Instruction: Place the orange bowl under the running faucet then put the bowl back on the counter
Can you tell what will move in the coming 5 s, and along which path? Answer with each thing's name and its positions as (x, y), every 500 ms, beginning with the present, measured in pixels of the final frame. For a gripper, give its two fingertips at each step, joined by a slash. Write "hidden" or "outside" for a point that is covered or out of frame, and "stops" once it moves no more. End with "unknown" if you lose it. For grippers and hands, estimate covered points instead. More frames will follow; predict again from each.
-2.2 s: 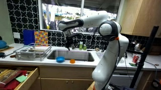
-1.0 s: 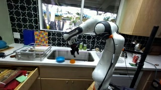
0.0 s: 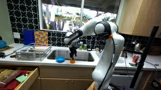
gripper: (76, 56)/(73, 60) (75, 58)/(73, 61) (74, 59)/(73, 62) (74, 59)/(73, 62) (74, 59)/(73, 62) (74, 59)/(73, 62) (74, 59)/(73, 62) (75, 59)/(73, 62) (75, 59)/(73, 62) (75, 57)/(73, 60) (75, 57)/(74, 59)

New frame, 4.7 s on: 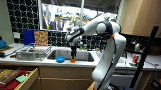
gripper: (75, 57)/(74, 59) (75, 56)/(73, 58) (76, 57)/(74, 56) (76, 57)/(74, 54) (76, 59)/(74, 56) (75, 60)/(73, 57) (75, 61)/(72, 57) (74, 61)/(72, 57) (74, 61)/(71, 57) (73, 61)/(72, 59) (72, 60)/(71, 58)

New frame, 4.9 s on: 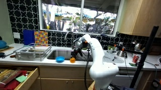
orange bowl: (73, 60) (72, 58) (74, 55) (74, 53) (73, 53) (69, 51) (69, 50) (68, 49) (67, 48) stops
gripper: (72, 60)/(71, 58) (72, 58)/(71, 56) (74, 54)/(73, 53) (74, 52)/(73, 52) (72, 52)/(71, 52) (68, 50)/(68, 51) (67, 48)/(67, 50) (67, 46)/(67, 48) (66, 46)/(65, 48) stops

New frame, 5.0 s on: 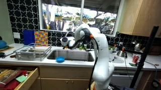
orange bowl: (66, 47) (67, 48) (67, 50) hidden hidden hidden hidden hidden (70, 61) (70, 61) (69, 61)
gripper: (65, 46)/(64, 47) (65, 46)/(64, 48) (67, 48)/(66, 50) (67, 48)/(67, 50) (67, 49)/(66, 51) (68, 51)/(67, 53) (69, 53)/(69, 55) (69, 56)/(69, 58) (69, 57)/(68, 60) (68, 59)/(68, 62) (68, 60)/(67, 62)

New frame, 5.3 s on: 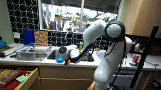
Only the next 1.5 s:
gripper: (68, 58)/(67, 63) (68, 56)/(66, 62) (67, 51)/(63, 55) (67, 50)/(61, 53)

